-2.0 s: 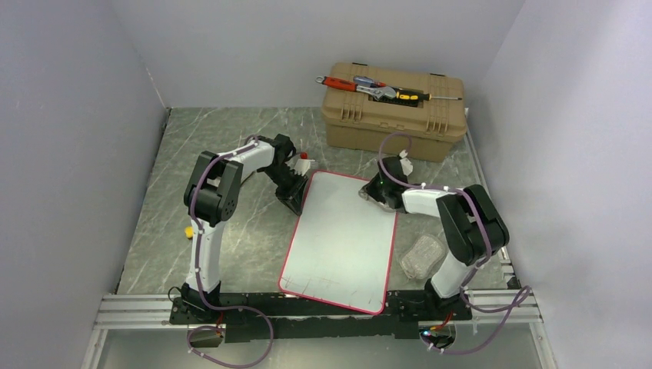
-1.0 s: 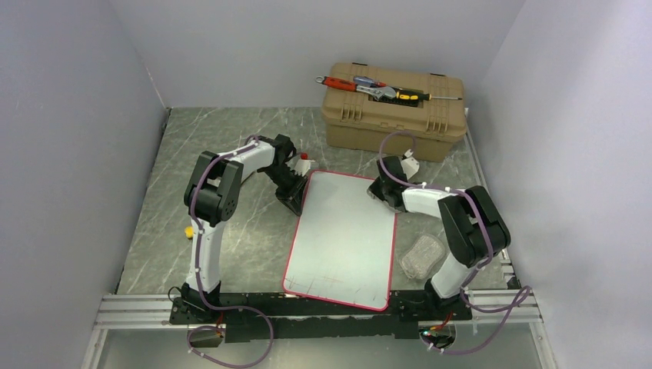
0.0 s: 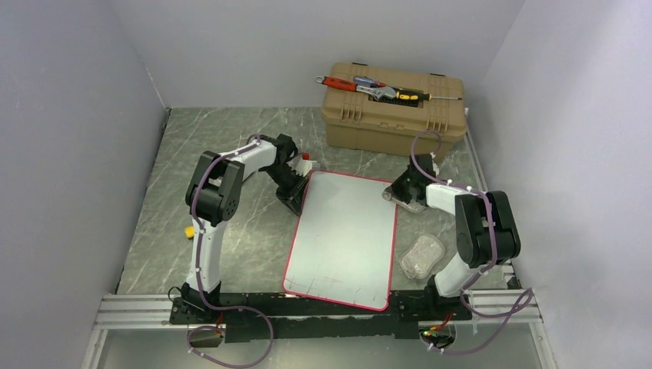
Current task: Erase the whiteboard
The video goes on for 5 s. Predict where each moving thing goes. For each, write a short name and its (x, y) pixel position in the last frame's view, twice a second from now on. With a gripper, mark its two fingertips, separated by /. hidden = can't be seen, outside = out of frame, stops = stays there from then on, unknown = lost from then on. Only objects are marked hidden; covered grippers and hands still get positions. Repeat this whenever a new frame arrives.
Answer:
grey wiping sponge: (404, 200) (386, 190) (383, 192) (382, 194) (391, 197) (400, 200) (415, 199) (413, 214) (408, 228) (386, 214) (383, 203)
robot's left gripper: (300, 215)/(300, 215) (300, 215)/(300, 215) (300, 215)/(300, 215) (300, 215)/(300, 215) (300, 215)/(300, 215) (300, 215)/(300, 215) (300, 215)/(300, 215) (298, 216)/(298, 216) (295, 217)/(295, 218) (291, 225)/(292, 225) (285, 192)/(285, 192)
robot's right gripper: (388, 191)/(388, 191) (381, 183)/(381, 183) (390, 187)/(390, 187) (379, 187)/(379, 187) (370, 183)/(370, 183) (386, 193)/(387, 193) (400, 189)/(400, 190) (395, 201)/(395, 201) (388, 228)/(389, 228) (368, 217)/(368, 217) (358, 197)/(358, 197)

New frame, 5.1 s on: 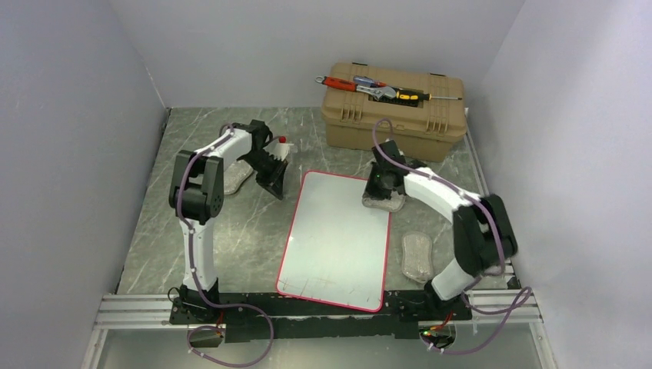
red-framed whiteboard: (337, 240) (337, 240) (335, 238) (318, 228) (312, 218) (313, 213) stops
grey wiping sponge: (384, 201) (415, 232) (412, 240) (394, 236) (384, 218) (348, 217) (338, 236) (342, 246) (356, 259) (316, 254) (322, 258)
silver glittery sponge: (417, 257) (419, 262) (417, 268) (404, 266) (397, 266) (395, 266) (395, 266) (396, 266) (401, 268) stops
robot's left gripper: (283, 198)/(283, 198) (281, 225)/(281, 226) (276, 232)/(277, 233) (274, 219)/(275, 219) (266, 210)/(266, 210) (267, 216)/(268, 216) (270, 217)/(270, 217) (272, 221)/(272, 221) stops
robot's right gripper: (366, 196)/(366, 196) (398, 244)/(398, 244) (392, 250)/(392, 250) (372, 239)/(372, 239) (361, 218)/(361, 218) (330, 200)/(330, 200) (319, 245)/(319, 245) (318, 245)/(318, 245) (335, 262)/(336, 262) (296, 262)/(296, 262) (309, 263)/(309, 263)

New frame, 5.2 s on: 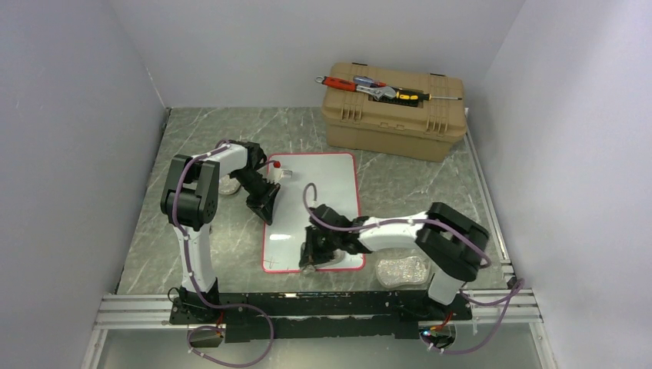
grey wiping sponge: (324, 259) (319, 259) (314, 259) (304, 259) (283, 259) (285, 255) (294, 253) (306, 258) (311, 260) (325, 262) (347, 266)
robot's right gripper: (301, 265)/(302, 265) (298, 267)/(298, 267) (261, 267)/(261, 267) (280, 259)/(280, 259) (287, 259)/(287, 259) (270, 263)/(270, 263) (259, 259)/(259, 259) (271, 258)/(271, 258) (291, 264)/(292, 264) (261, 254)/(261, 254) (342, 272)/(342, 272)

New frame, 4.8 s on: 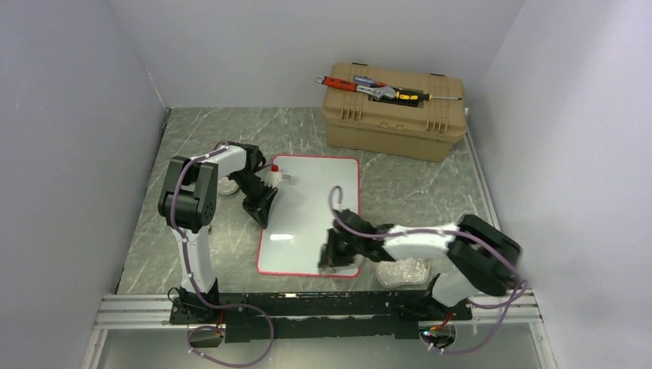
red-framed whiteboard: (313, 215) (313, 215) (313, 215) (311, 217) (311, 217) (309, 218) (309, 218) (308, 219) (305, 220) (300, 221) (300, 221)
grey wiping sponge: (341, 264) (355, 267) (347, 265) (329, 267) (358, 268) (360, 269) (355, 269) (341, 266) (349, 269) (335, 266) (377, 246)
silver glittery sponge: (402, 271) (411, 275) (411, 273) (411, 274) (415, 276) (416, 276) stops
robot's right gripper: (321, 266)/(321, 266) (322, 268)/(322, 268) (342, 262)/(342, 263) (306, 272)/(307, 272) (350, 267)/(350, 267) (330, 273)/(330, 273) (345, 273)/(345, 273) (309, 270)/(309, 270) (337, 271)/(337, 271) (295, 275)/(295, 275) (355, 243)/(355, 243)

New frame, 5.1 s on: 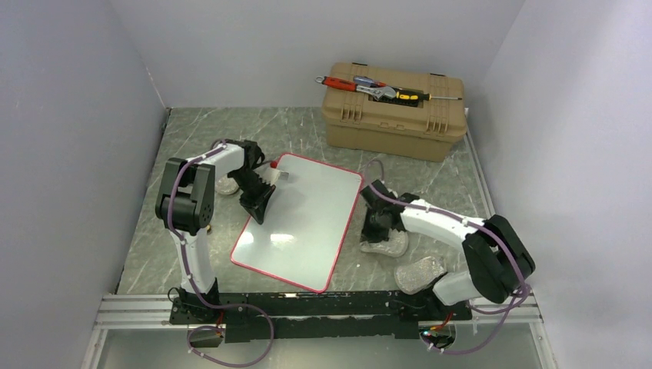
red-framed whiteboard: (300, 221) (300, 221) (300, 221) (300, 221) (301, 222) (305, 223) (307, 223) (305, 221) (305, 221) (318, 227) (325, 228)
grey wiping sponge: (384, 243) (381, 215) (375, 213) (375, 213) (375, 213) (375, 213) (375, 213) (375, 213) (375, 213) hidden hidden
robot's left gripper: (262, 222)/(262, 222) (250, 189)/(253, 190) (239, 191)/(239, 191) (243, 203)/(255, 208) (253, 214)/(258, 216) (261, 217)/(261, 217) (260, 217)/(260, 217) (259, 216)/(259, 216) (260, 216)/(260, 216) (272, 218)/(272, 218) (278, 222)/(278, 222)
robot's right gripper: (363, 240)/(363, 240) (359, 207)/(364, 208) (345, 211)/(367, 214) (340, 239)/(367, 244) (337, 237)/(364, 243) (326, 230)/(351, 238) (322, 232)/(347, 239) (320, 228)/(346, 234) (319, 226)/(344, 233) (334, 236)/(359, 245) (347, 233)/(369, 245)

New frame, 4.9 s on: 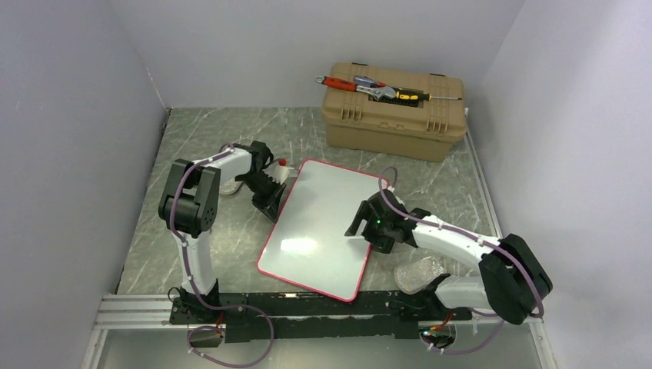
red-framed whiteboard: (325, 228) (323, 227) (324, 227) (328, 227) (324, 220) (320, 213) (314, 206) (315, 206) (311, 200) (304, 197) (302, 192)
robot's left gripper: (278, 222)/(278, 222) (275, 223)/(275, 223) (273, 224)/(273, 224) (279, 227)/(279, 227) (279, 229)/(279, 229) (276, 231)/(276, 231) (276, 227)/(276, 227) (270, 212)/(271, 213) (250, 205)/(250, 205) stops
robot's right gripper: (347, 233)/(369, 246) (346, 228)/(364, 238) (345, 228)/(361, 238) (350, 230)/(373, 237) (354, 222)/(370, 230) (334, 210)/(341, 214) (330, 205)/(330, 205) (331, 203)/(332, 203) (321, 195)/(322, 195) (313, 194)/(314, 194) (307, 193)/(308, 193)

